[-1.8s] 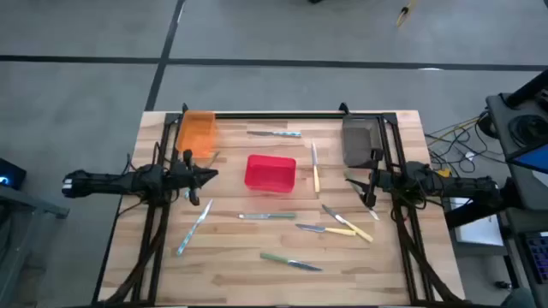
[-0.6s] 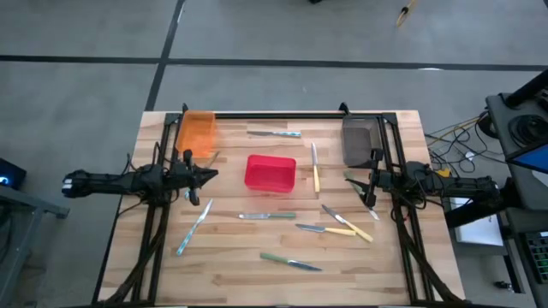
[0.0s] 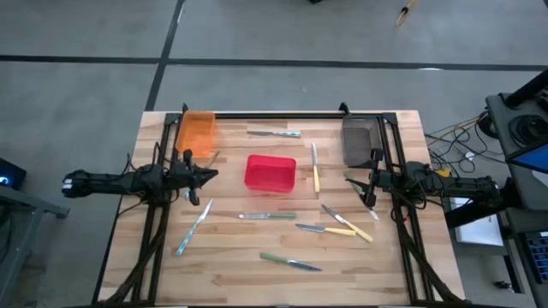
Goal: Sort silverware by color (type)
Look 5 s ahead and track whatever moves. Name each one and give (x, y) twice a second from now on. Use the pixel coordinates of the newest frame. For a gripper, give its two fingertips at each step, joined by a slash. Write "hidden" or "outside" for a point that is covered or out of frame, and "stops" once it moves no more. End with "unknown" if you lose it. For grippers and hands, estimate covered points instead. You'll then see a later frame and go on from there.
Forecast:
robot's left gripper: (218, 172)/(218, 172) (218, 172)/(218, 172) (218, 171)/(218, 171) (216, 168)/(216, 168) (204, 149)/(204, 149) (202, 155)/(202, 155) (215, 156)/(215, 156) (235, 157)/(235, 157) (256, 164)/(256, 164) stops
robot's right gripper: (343, 181)/(345, 170) (343, 181)/(345, 170) (343, 181)/(345, 170) (346, 176)/(346, 167) (347, 157)/(350, 149) (338, 174)/(338, 166) (327, 180)/(330, 174) (336, 206)/(341, 201) (343, 221)/(348, 215) stops

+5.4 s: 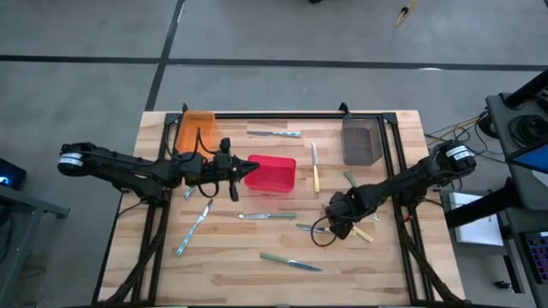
yellow-handled knife: (348, 223) (347, 222) (341, 218) (336, 212) (330, 206) (330, 189) (328, 166) (352, 142) (358, 138) stops
robot's right gripper: (344, 224)/(349, 217) (343, 222)/(349, 215) (342, 215)/(342, 214) (340, 214)/(341, 214) (325, 204)/(326, 204) (326, 192)/(327, 191) (325, 167)/(326, 167) (355, 144)/(355, 144) (360, 140)/(361, 140) stops

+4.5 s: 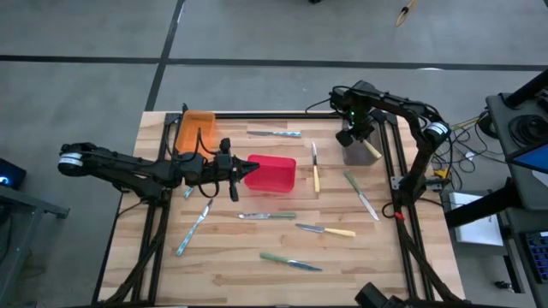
robot's left gripper: (259, 165)/(259, 165) (259, 165)/(259, 165) (259, 165)/(259, 165) (259, 165)/(259, 165) (259, 165)/(259, 165) (259, 165)/(259, 165) (259, 165)/(259, 165) (259, 165)/(259, 165) (257, 195)/(257, 195) (224, 218)/(224, 218) (194, 226)/(194, 226)
robot's right gripper: (362, 140)/(363, 140) (361, 138)/(362, 137) (359, 137)/(360, 137) (360, 140)/(360, 139) (359, 140)/(360, 139) (359, 141)/(361, 139) (359, 139)/(362, 137) (348, 133)/(350, 131) (329, 164)/(330, 162) (326, 200)/(326, 197) (325, 205)/(326, 202)

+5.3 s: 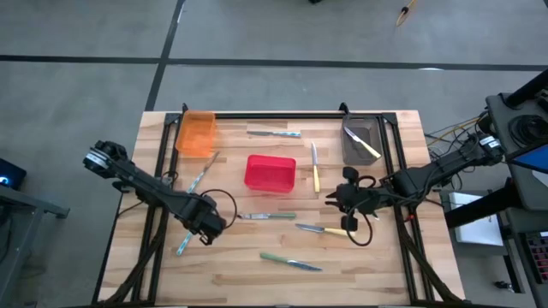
blue patterned knife: (194, 227) (194, 227) (194, 227) (194, 227) (199, 228) (205, 228) (220, 220) (235, 201) (244, 181) (250, 162) (252, 158)
robot's left gripper: (194, 226)/(194, 226) (190, 226)/(194, 230) (190, 226)/(196, 231) (193, 226)/(198, 230) (197, 229)/(197, 229) (205, 228)/(205, 228) (221, 222)/(221, 222) (236, 203)/(236, 203) (242, 178)/(242, 178) (245, 158)/(245, 158) (247, 161)/(247, 161)

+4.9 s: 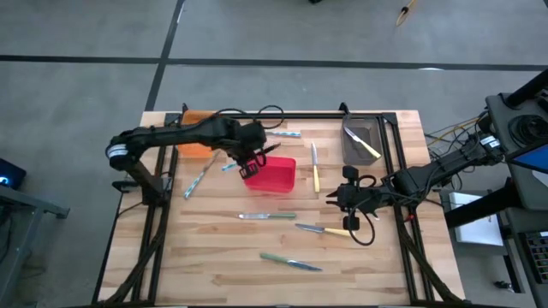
blue patterned knife: (252, 157) (253, 162) (256, 166) (259, 167) (260, 167) (261, 167) (262, 168) (263, 172) (263, 176) stops
robot's left gripper: (249, 158)/(249, 158) (243, 168)/(243, 168) (253, 165)/(253, 165) (255, 167)/(255, 167) (257, 168)/(257, 168) (258, 167)/(258, 168) (259, 167)/(259, 168) (259, 167)/(259, 169) (262, 169)/(262, 172) (272, 200)/(272, 203) (266, 223)/(265, 227)
robot's right gripper: (326, 202)/(327, 198) (327, 202)/(327, 198) (327, 201)/(327, 198) (327, 201)/(327, 198) (327, 201)/(327, 198) (327, 201)/(327, 198) (327, 201)/(327, 198) (327, 201)/(327, 198) (327, 201)/(327, 198) (326, 203)/(327, 200) (325, 225)/(326, 223)

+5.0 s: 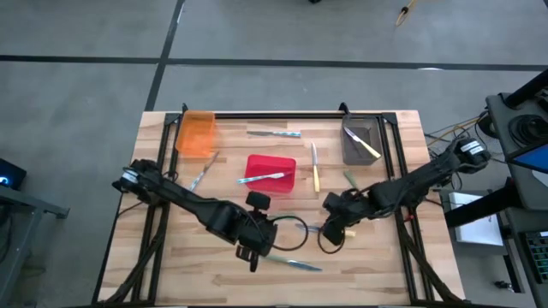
yellow-handled knife: (325, 230) (325, 230) (325, 230) (325, 230) (325, 230) (325, 230) (325, 230) (324, 231) (327, 229) (324, 205) (339, 167)
robot's left gripper: (266, 223)/(265, 227) (258, 221)/(258, 223) (253, 214)/(253, 216) (255, 193)/(256, 196) (254, 186)/(255, 188) stops
robot's right gripper: (325, 225)/(326, 223) (343, 244)/(344, 242) (350, 250)/(351, 245) (356, 250)/(357, 243) (342, 242)/(344, 234) (333, 238)/(335, 227) (330, 236)/(331, 227) (328, 233)/(328, 231) (327, 232)/(327, 230) (326, 209)/(327, 207) (339, 167)/(340, 166)

